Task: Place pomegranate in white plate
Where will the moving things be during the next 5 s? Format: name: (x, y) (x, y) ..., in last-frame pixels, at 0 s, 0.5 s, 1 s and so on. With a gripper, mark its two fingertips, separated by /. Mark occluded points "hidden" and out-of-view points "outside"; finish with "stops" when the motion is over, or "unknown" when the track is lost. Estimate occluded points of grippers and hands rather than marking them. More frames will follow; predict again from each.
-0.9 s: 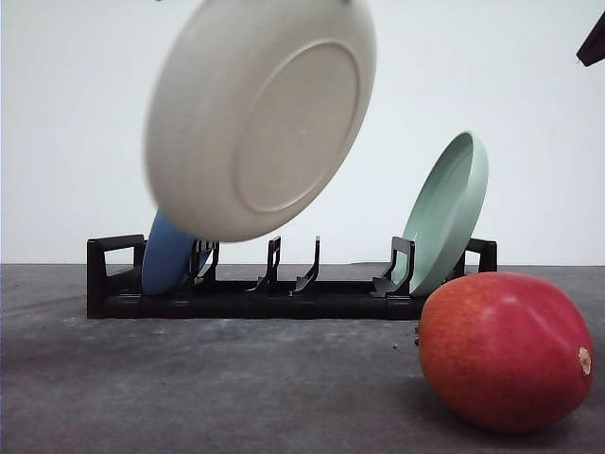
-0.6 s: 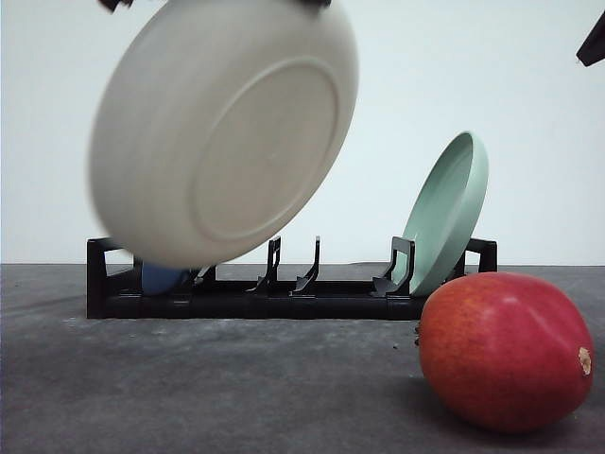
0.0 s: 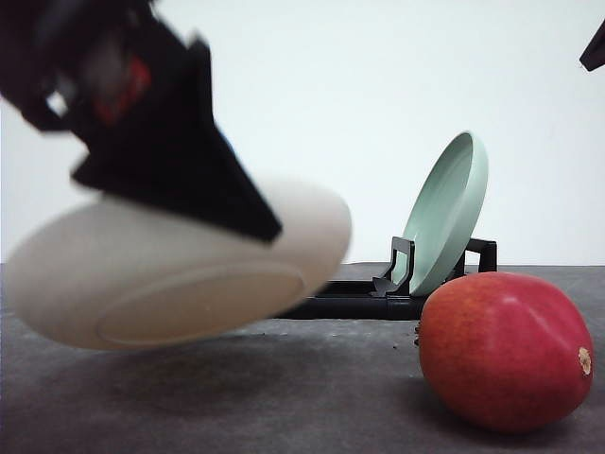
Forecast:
white plate: (177, 265) (180, 346) (179, 369) stops
red pomegranate: (505, 352) (505, 352) (505, 352) (505, 352) (505, 352) (505, 352) (514, 348) (377, 284) (246, 294) (207, 316) (203, 321)
robot's left gripper: (273, 211)/(274, 212) (277, 345)/(282, 367) (226, 239)/(249, 235) (17, 151)/(50, 132) outside outside outside stops
robot's right gripper: (588, 58)/outside (592, 62)/outside (592, 62)/outside (566, 44)/outside (487, 212)/(559, 247) (439, 323)/(540, 334) (448, 380)/(527, 386) (334, 294)/(404, 303) (180, 322)/(252, 322) (127, 361)/(231, 354) (92, 219)/(194, 240)

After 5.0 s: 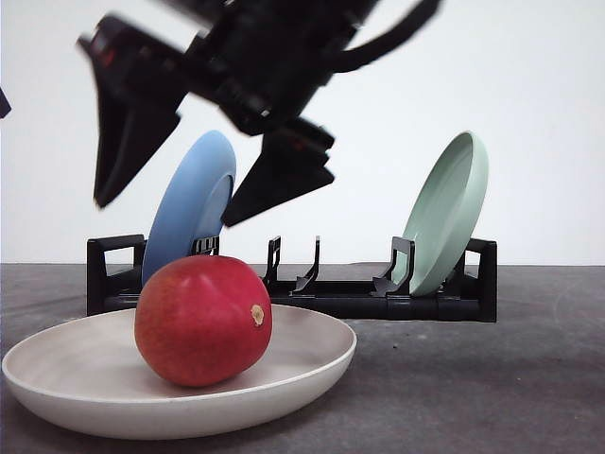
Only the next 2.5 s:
robot's right gripper: (97, 204)/(197, 228) (293, 174)/(359, 215) (495, 198)/(559, 230) (536, 212)/(539, 213) stops

